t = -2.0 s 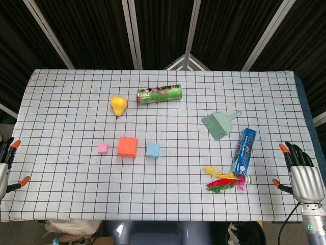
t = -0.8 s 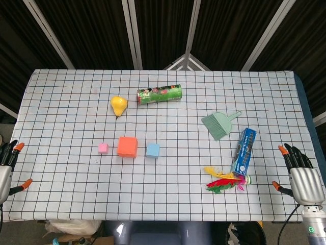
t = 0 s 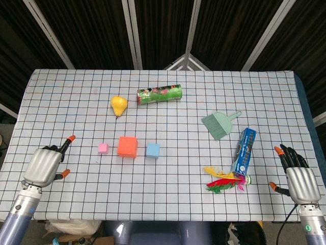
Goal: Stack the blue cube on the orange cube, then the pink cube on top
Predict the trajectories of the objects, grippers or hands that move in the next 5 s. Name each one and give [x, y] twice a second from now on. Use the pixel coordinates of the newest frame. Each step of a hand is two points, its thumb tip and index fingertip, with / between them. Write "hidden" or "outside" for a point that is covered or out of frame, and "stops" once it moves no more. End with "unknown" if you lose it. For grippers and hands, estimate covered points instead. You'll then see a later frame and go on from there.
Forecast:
blue cube: [153, 151] [153, 151] [153, 151] [153, 151] [153, 151] [153, 151] [153, 151] [153, 151] [154, 150] [151, 146] [134, 139]
left robot hand: [69, 170]/[74, 136] [109, 167]/[119, 138] [133, 165]/[141, 137] [141, 163]/[149, 135] [145, 161]/[153, 135] [149, 160]/[156, 137] [150, 159]/[157, 136] [150, 158]/[156, 137] [152, 156]/[156, 141] [149, 152]/[153, 137] [132, 146]/[135, 129]
right robot hand: [270, 183]/[275, 148] [272, 182]/[278, 146] stops

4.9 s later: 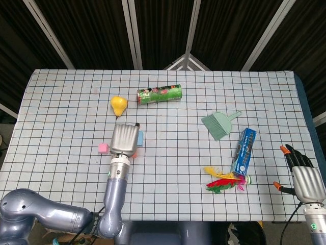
blue cube: [136, 138] [128, 141] [127, 143] stops
left robot hand: [133, 145]/[137, 129] [126, 148]/[129, 131] [126, 150]/[130, 133] [123, 150]/[127, 133] [124, 150]/[128, 133] [125, 151]/[129, 132] [122, 155]/[130, 124] [102, 161]/[111, 131] [82, 163]/[87, 137] [89, 160]/[93, 138] [95, 159]/[98, 138]
right robot hand: [274, 182]/[281, 146] [274, 183]/[280, 147] [273, 183]/[279, 147] [273, 183]/[279, 148] [273, 183]/[278, 148] [273, 183]/[278, 148] [273, 184]/[278, 148] [272, 184]/[278, 149] [270, 185]/[275, 149] stops

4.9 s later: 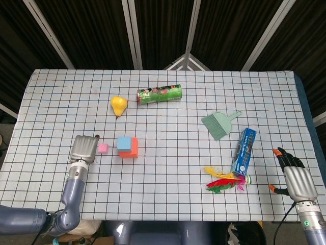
pink cube: [103, 149] [103, 149] [103, 149] [103, 149] [103, 149] [103, 148] [97, 145] [101, 143] [112, 143] [117, 142] [119, 141]
left robot hand: [94, 159]/[98, 137] [97, 158]/[100, 138] [99, 156]/[102, 139] [100, 155]/[104, 140] [101, 154]/[104, 141] [100, 153]/[103, 142] [93, 151]/[97, 138] [97, 149]/[100, 136] [109, 149]/[112, 136] [115, 148]/[118, 135] [118, 147]/[120, 134]

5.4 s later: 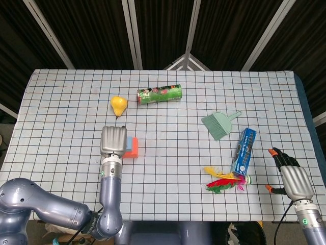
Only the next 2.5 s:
left robot hand: [121, 146]/[123, 134] [122, 146]/[125, 134] [122, 146]/[125, 133] [122, 149]/[125, 130] [120, 155]/[125, 122] [116, 159]/[123, 125]

